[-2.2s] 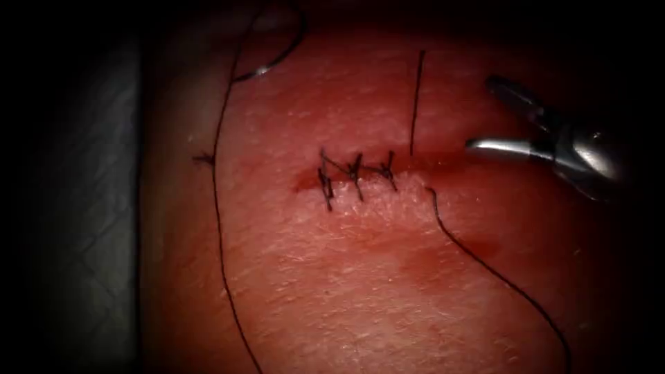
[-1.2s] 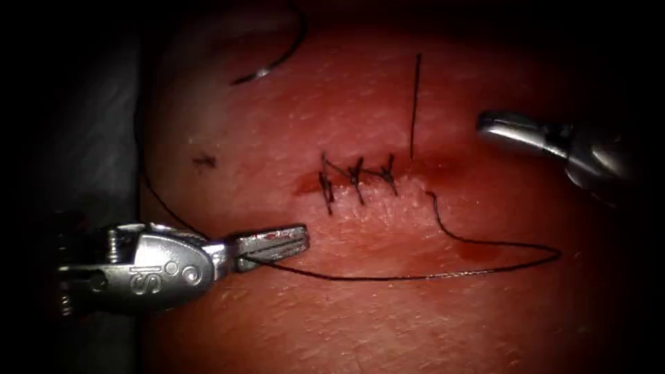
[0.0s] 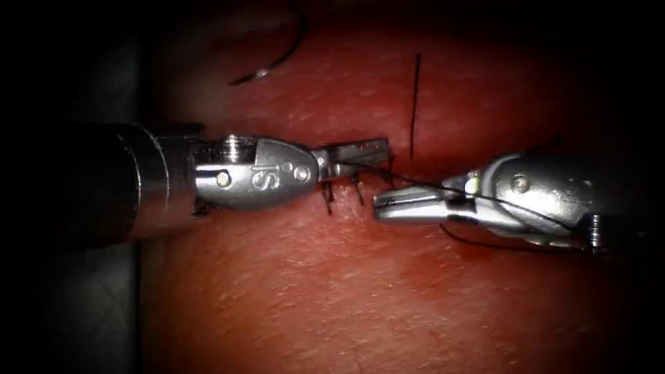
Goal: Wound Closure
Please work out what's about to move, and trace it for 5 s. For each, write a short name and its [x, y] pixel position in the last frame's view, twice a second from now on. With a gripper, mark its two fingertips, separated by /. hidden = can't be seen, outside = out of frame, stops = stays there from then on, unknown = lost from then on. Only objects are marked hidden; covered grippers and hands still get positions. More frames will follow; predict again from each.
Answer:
black suture thread: [379, 171] [386, 179] [385, 178] [374, 163] [363, 148] [359, 154] [359, 172] [322, 220] [301, 249] [291, 266] [303, 242]
left gripper: [387, 143]/[389, 156] [392, 176]/[393, 189] [393, 184]/[395, 196] [390, 154]/[391, 166] [386, 123]/[388, 135] [381, 130]/[383, 141] [374, 162]/[378, 172] [371, 203]/[375, 214] [366, 235]/[369, 246] [345, 250]/[348, 264] [298, 242]/[301, 257]
right gripper: [375, 201]/[374, 213] [363, 133]/[353, 190] [355, 108]/[343, 190] [353, 148]/[351, 226] [351, 187]/[359, 263] [359, 179]/[365, 246] [373, 139]/[369, 193] [392, 107]/[373, 168] [419, 108]/[397, 165] [429, 105]/[401, 164] [431, 103]/[400, 161]

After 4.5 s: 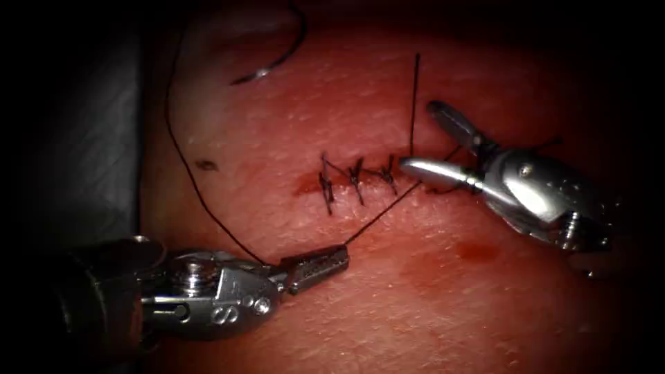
black suture thread: [291, 266] [303, 242] [265, 222] [260, 242] [281, 231] [303, 220] [330, 181] [360, 124] [381, 77] [370, 71] [368, 79]
left gripper: [345, 250]/[348, 264] [298, 242]/[301, 257] [229, 229]/[233, 243] [242, 252]/[245, 266] [257, 256]/[260, 270] [272, 260]/[276, 274] outside outside outside outside outside
right gripper: [429, 105]/[401, 164] [431, 103]/[400, 161] [430, 105]/[398, 160] [428, 88]/[395, 142] [407, 78]/[385, 114] [387, 68]/[376, 85] [386, 83]/[380, 93] [400, 114]/[393, 124] [413, 144]/[405, 156] [424, 172]/[417, 184] [432, 191]/[425, 201]

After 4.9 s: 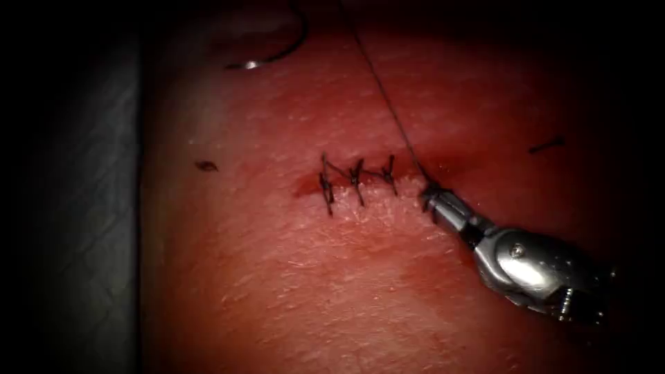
black suture thread: [374, 75] [346, 94] [311, 160] [273, 256] [228, 257] [227, 247] [229, 245] [229, 243] [245, 212] [372, 116] [395, 93]
small dark thread scrap: [206, 165] [206, 165] [206, 172] [207, 184] stops
left gripper: outside outside outside [195, 105]/[207, 198] [86, 166]/[119, 262] [89, 252]/[111, 342] [152, 229]/[183, 309] [188, 203]/[225, 270] [193, 213]/[203, 234] outside outside
right gripper: [432, 189]/[425, 199] [431, 197]/[423, 207] [430, 200]/[423, 210] [429, 200]/[422, 210] [427, 200]/[419, 211] [422, 201]/[415, 211] [420, 202]/[413, 211] [420, 203]/[412, 212] [420, 203]/[412, 213] [419, 206]/[412, 215] [420, 210]/[413, 220]

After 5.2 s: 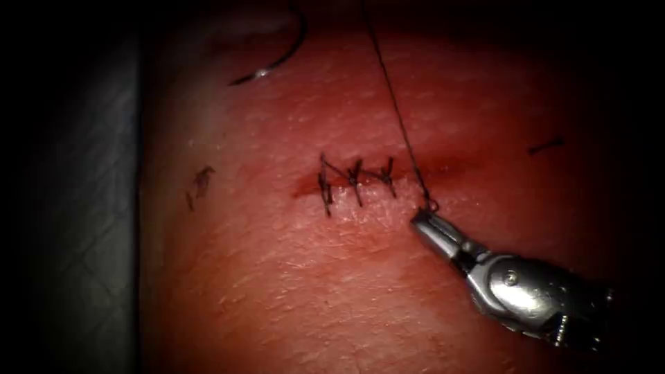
black suture thread: [392, 93] [393, 92] [395, 91] [356, 122] [329, 146] [319, 159] [337, 154] [363, 157] [357, 195] [352, 193] [364, 158]
left gripper: outside outside outside outside outside [330, 0]/[334, 1] [320, 10]/[324, 15] [287, 66]/[290, 80] [295, 153]/[300, 168] [317, 174]/[321, 187] [334, 132]/[336, 143]
right gripper: [421, 211]/[414, 221] [422, 210]/[414, 221] [423, 210]/[415, 220] [433, 217]/[407, 257] [427, 232]/[400, 294] [363, 253]/[343, 308] [253, 255]/[248, 267] [307, 152]/[301, 164] [371, 99]/[364, 111] [410, 70]/[405, 83] [396, 64]/[395, 93]

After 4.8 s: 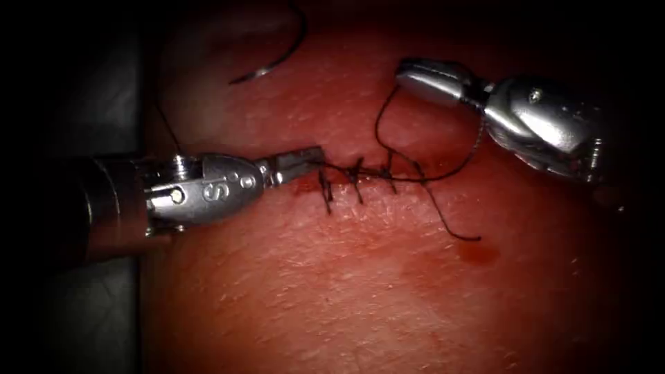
black suture thread: [351, 170] [382, 139] [402, 122] [404, 127] [403, 135] [404, 135] [406, 144] [401, 147] [396, 150] [352, 214] [224, 260]
left gripper: [320, 151]/[323, 163] [354, 104]/[356, 114] [378, 69]/[379, 77] [387, 50]/[388, 60] [384, 46]/[385, 55] [372, 49]/[374, 58] [371, 66]/[373, 77] [365, 70]/[367, 81] [360, 74]/[361, 84] [333, 183]/[335, 195] [341, 360]/[343, 372]
right gripper: [401, 63]/[397, 77] [387, 66]/[392, 117] [378, 80]/[396, 153] [377, 112]/[414, 181] [385, 156]/[430, 217] [409, 179]/[457, 231] [432, 189]/[476, 234] [435, 215]/[463, 243] [438, 241]/[450, 253] [432, 220]/[440, 229] [419, 182]/[426, 191]

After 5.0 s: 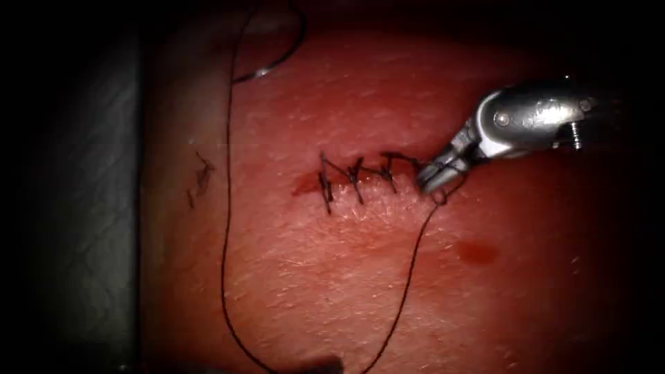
black suture thread: [224, 260] [261, 244] [258, 192] [278, 193] [298, 193] [321, 194] [379, 196] [359, 218] [384, 86] [405, 114] [405, 112]
curved suture needle: [283, 59] [283, 61] [296, 46] [300, 46] [303, 46] [306, 46] stops
left gripper: [341, 360]/[343, 372] outside outside outside outside outside outside [328, 212]/[332, 238] [276, 102]/[281, 123] [306, 54]/[309, 70] [336, 74]/[339, 85]
right gripper: [419, 182]/[426, 191] [412, 152]/[419, 162] [406, 130]/[412, 140] [401, 127]/[407, 137] [395, 124]/[401, 135] [403, 121]/[410, 138] [462, 115]/[475, 164] [522, 118]/[535, 187] [522, 87]/[522, 98] [434, 97]/[432, 106] [412, 111]/[412, 122]

